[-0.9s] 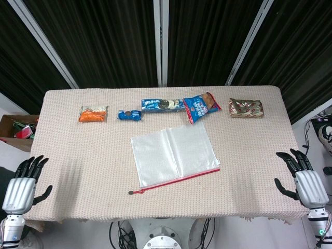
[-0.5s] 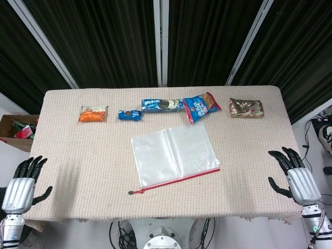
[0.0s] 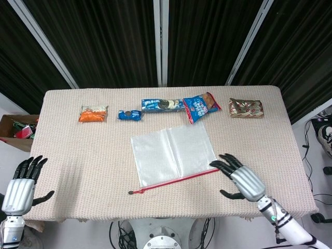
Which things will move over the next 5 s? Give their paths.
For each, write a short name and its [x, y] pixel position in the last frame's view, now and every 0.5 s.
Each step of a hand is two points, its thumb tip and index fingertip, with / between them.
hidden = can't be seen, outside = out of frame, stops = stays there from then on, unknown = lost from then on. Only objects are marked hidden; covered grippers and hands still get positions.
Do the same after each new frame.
left robot hand: [54, 191]/[47, 159] [56, 192]/[49, 159] [57, 192]/[50, 159] [58, 192]/[50, 160] [58, 192]/[51, 160] [58, 192]/[50, 160] [60, 192]/[53, 159] [67, 190]/[63, 157] [93, 182]/[94, 150] [122, 176]/[123, 148] [135, 173]/[133, 150]
right robot hand: [220, 191]/[210, 164] [174, 196]/[159, 179] [145, 198]/[129, 188] [140, 196]/[132, 191] [136, 194]/[132, 191] [135, 193]/[131, 190] [134, 193]/[129, 189] [133, 190]/[129, 186] [131, 181]/[127, 177] [129, 172]/[126, 167] [128, 168]/[125, 163]

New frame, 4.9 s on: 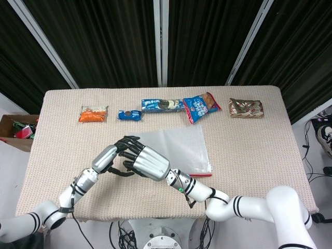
translucent mesh pouch with red zipper: [169, 152] [168, 151] [167, 151] [163, 151] [162, 154] [164, 160] [167, 163] [167, 164] [164, 158] [154, 145] [154, 145]
left robot hand: [134, 173]/[133, 149] [139, 172]/[136, 156] [135, 170]/[132, 161] [133, 166]/[131, 160] [131, 164]/[130, 159] [130, 162]/[128, 156] [128, 156]/[126, 150] [126, 150]/[124, 144] [122, 146]/[120, 140] [113, 146]/[110, 142] [115, 152]/[113, 148]
right robot hand: [128, 169]/[125, 164] [128, 165]/[125, 160] [129, 166]/[125, 161] [136, 166]/[133, 161] [142, 165]/[140, 160] [145, 165]/[143, 161] [147, 169]/[145, 164] [153, 172]/[151, 167] [172, 174]/[169, 170] [196, 172]/[194, 168] [201, 173]/[199, 168]

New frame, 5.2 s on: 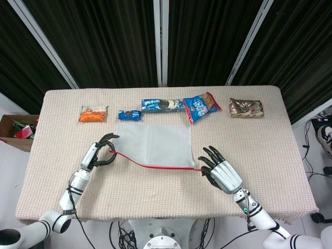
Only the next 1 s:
left robot hand: [115, 154]/[114, 150] [107, 169]/[110, 143] [51, 170]/[45, 142]
right robot hand: [203, 173]/[201, 169] [218, 178]/[209, 151] [269, 166]/[270, 140]

